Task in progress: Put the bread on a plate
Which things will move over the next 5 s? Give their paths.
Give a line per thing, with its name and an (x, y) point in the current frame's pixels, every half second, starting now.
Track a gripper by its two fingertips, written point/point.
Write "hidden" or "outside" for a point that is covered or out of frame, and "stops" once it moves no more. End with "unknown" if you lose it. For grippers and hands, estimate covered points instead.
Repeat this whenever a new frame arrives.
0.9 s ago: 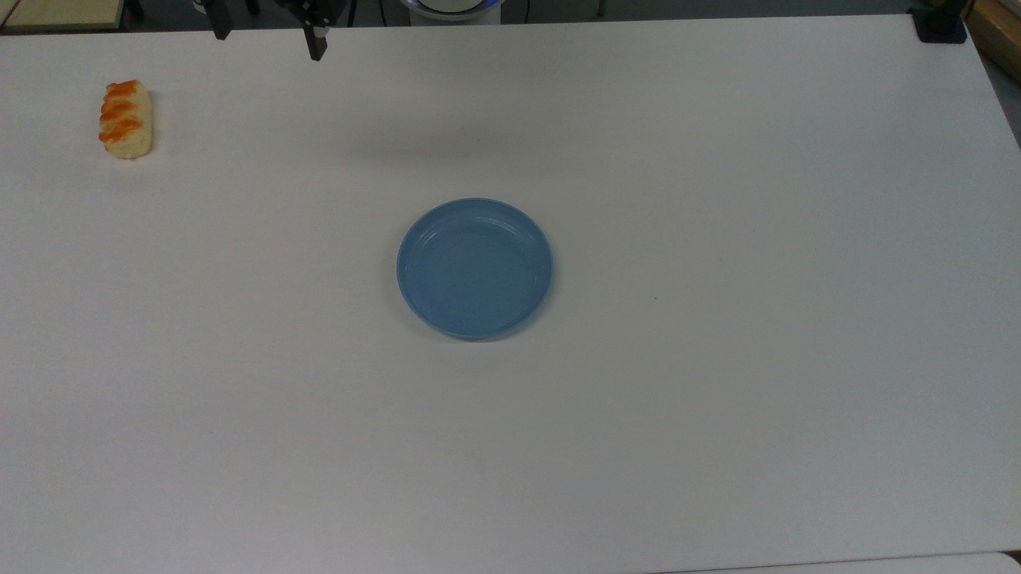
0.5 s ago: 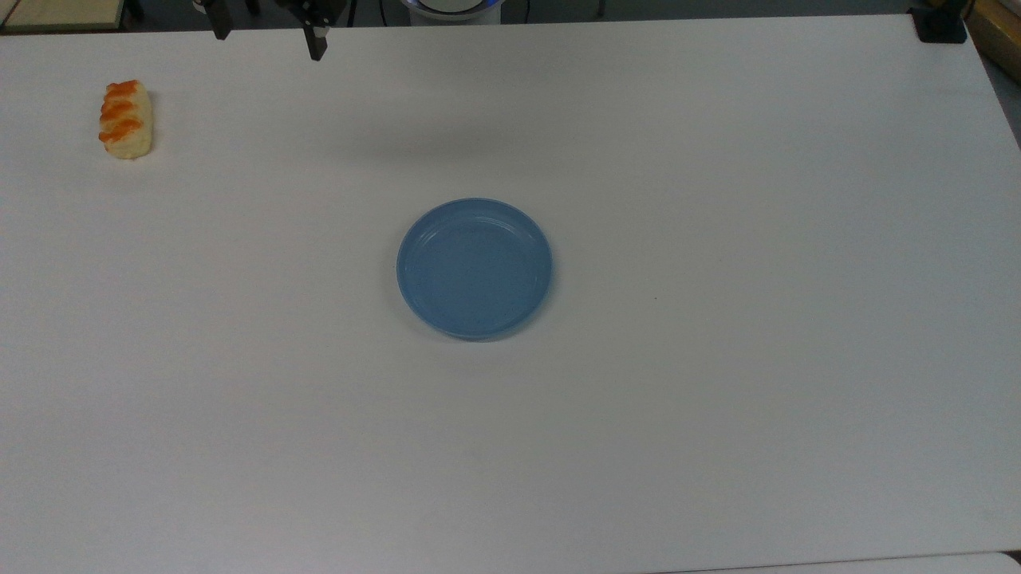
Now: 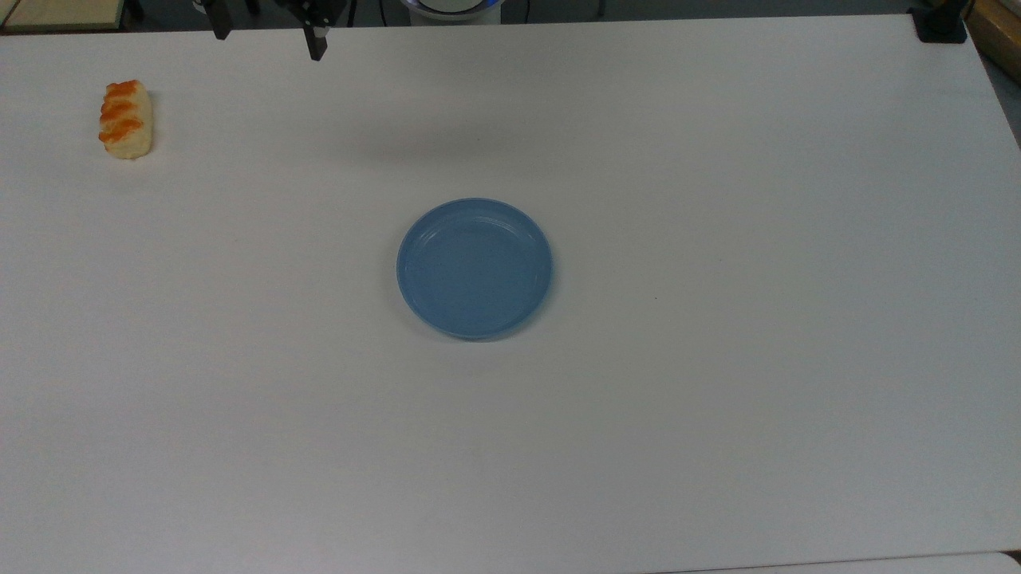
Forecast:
toasted bread roll: (126, 120) (126, 120) (126, 120) (126, 120) (126, 120) (126, 120) (126, 120) (126, 120) (126, 120) (120, 121) (134, 148)
black two-finger gripper: (222, 38)/(316, 59) (222, 38)/(316, 59) (222, 38)/(316, 59) (223, 40)/(317, 60) (207, 37)/(303, 52) (144, 41)/(231, 45) (84, 50)/(165, 54) (69, 73)/(145, 79) (72, 101)/(145, 107) (103, 113)/(137, 118) (127, 134)/(145, 140)

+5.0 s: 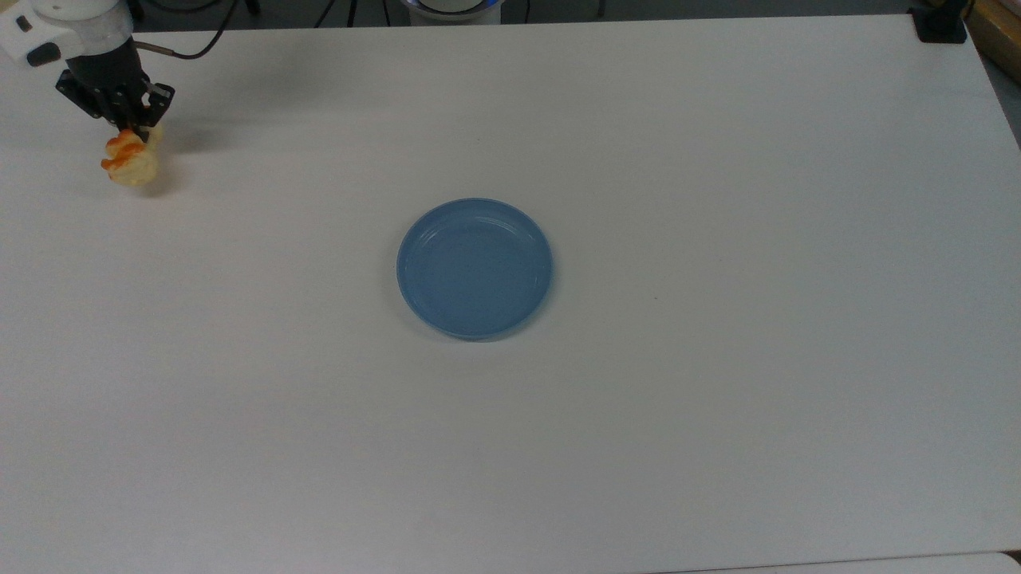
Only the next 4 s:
toasted bread roll: (134, 148) (224, 128) (375, 150) (468, 236) (478, 270) stops
black two-finger gripper: (128, 134)/(145, 140) (218, 110)/(237, 118) (369, 130)/(388, 138) (462, 215)/(480, 220) (472, 251)/(490, 256) (444, 247)/(498, 259) (375, 176)/(454, 200) (262, 38)/(351, 69) outside

